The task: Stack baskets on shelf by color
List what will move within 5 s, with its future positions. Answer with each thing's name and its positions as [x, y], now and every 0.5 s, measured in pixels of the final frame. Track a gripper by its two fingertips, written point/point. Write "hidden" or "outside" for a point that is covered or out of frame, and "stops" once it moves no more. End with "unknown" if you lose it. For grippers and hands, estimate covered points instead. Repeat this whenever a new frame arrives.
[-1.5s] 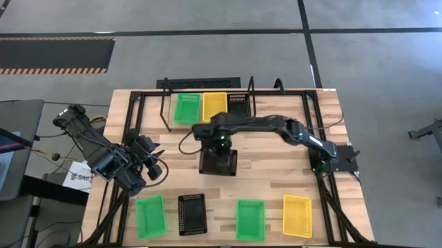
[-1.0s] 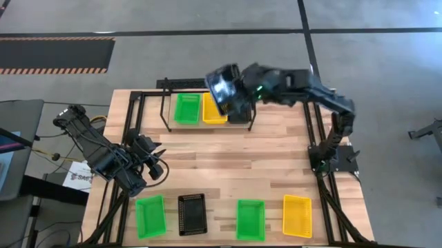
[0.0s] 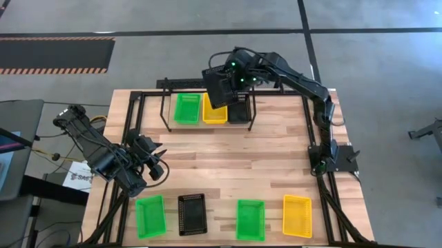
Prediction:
black plastic basket: [220, 87] [229, 91] [237, 95] [243, 99] [238, 99] [234, 100] [235, 104] [237, 108] stops
robot's right gripper: [230, 89]/[231, 89] [274, 73]/[274, 73] [264, 98]/[264, 98] [245, 102]/[245, 102] [243, 102]/[243, 102] [243, 105]/[243, 105] [250, 105]/[250, 105] [248, 107]/[248, 107] [246, 110]/[247, 110] [245, 110]/[250, 109] [243, 107]/[249, 105]

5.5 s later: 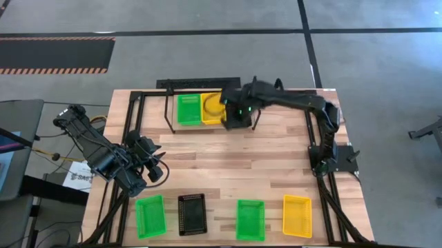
black plastic basket: [193, 214] [193, 214] [193, 214] [193, 214] [193, 215] [195, 228] stops
robot's left gripper: [161, 147]/[164, 152] [161, 147]/[164, 152] [161, 147]/[165, 152] [175, 163]/[178, 168] [192, 182]/[193, 188] [195, 192]/[196, 198] [199, 200]/[199, 206] [192, 204]/[193, 212] [189, 204]/[190, 212] [188, 207]/[190, 218] [190, 204]/[192, 216]
robot's right gripper: [235, 120]/[237, 118] [239, 140]/[239, 140] [239, 123]/[239, 123] [243, 129]/[243, 129] [258, 133]/[259, 131] [261, 134]/[262, 133] stops

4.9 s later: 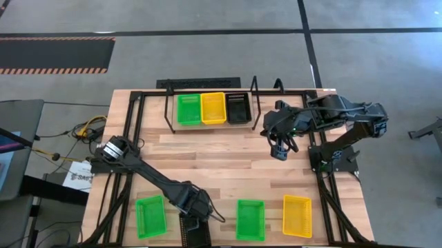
black plastic basket: [195, 231] [194, 227] [209, 201] [222, 180] [224, 174] [224, 174] [224, 174] [224, 174] [224, 174] [223, 176] [222, 178]
robot's left gripper: [189, 204]/[191, 216] [190, 203]/[192, 214] [206, 186]/[206, 186] [220, 161]/[220, 161] [220, 152]/[221, 158] [206, 134]/[207, 141] [167, 142]/[171, 147] [153, 149]/[156, 155] [156, 148]/[158, 154] stops
robot's right gripper: [261, 136]/[261, 134] [260, 136]/[261, 134] [260, 135]/[260, 134] [260, 134]/[260, 133] [260, 134]/[260, 133] [268, 135]/[269, 133] [263, 140]/[264, 139] [243, 160]/[245, 159] [238, 163]/[244, 161] [233, 170]/[243, 166] [226, 176]/[234, 172]

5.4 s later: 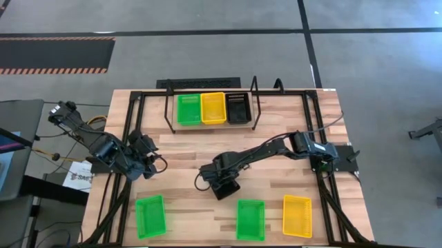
black plastic basket: [221, 180] [223, 142] [219, 104] [218, 94] [226, 99] [230, 94] [223, 106] [223, 109] [227, 110] [230, 111] [216, 110]
robot's right gripper: [229, 179]/[230, 178] [232, 150]/[232, 150] [239, 96]/[239, 96] [208, 86]/[208, 86] [229, 93]/[229, 93] [237, 97]/[237, 97] [225, 107]/[225, 107] [225, 110]/[225, 110] [226, 106]/[226, 106] [237, 111]/[237, 111] [223, 111]/[223, 111]

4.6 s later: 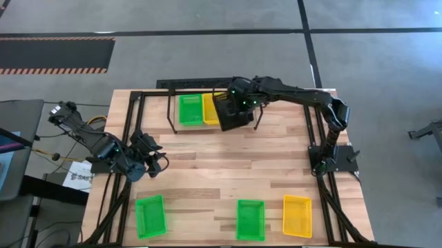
black plastic basket: [231, 112] [217, 110] [225, 103] [227, 100] [229, 102] [231, 103] [232, 106] [234, 110] [240, 109] [243, 106] [242, 106]
robot's right gripper: [237, 111]/[237, 111] [224, 112]/[224, 112] [231, 104]/[231, 104] [232, 103]/[232, 103] [232, 105]/[232, 105] [238, 107]/[238, 107] [233, 104]/[233, 104] [227, 110]/[227, 110] [251, 105]/[251, 105] [256, 108]/[256, 108] [253, 105]/[253, 105]

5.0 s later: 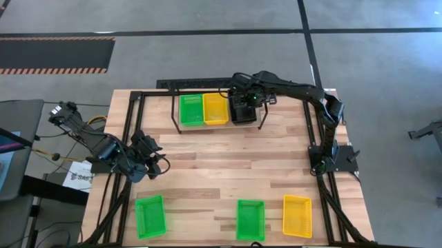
robot's right gripper: [253, 105]/[253, 105] [249, 104]/[249, 104] [249, 104]/[249, 104] [248, 105]/[249, 105] [249, 105]/[249, 105] [249, 105]/[249, 105] [249, 104]/[249, 104] [247, 108]/[247, 108] [244, 107]/[249, 105] [243, 95]/[249, 93] [236, 119]/[237, 118]

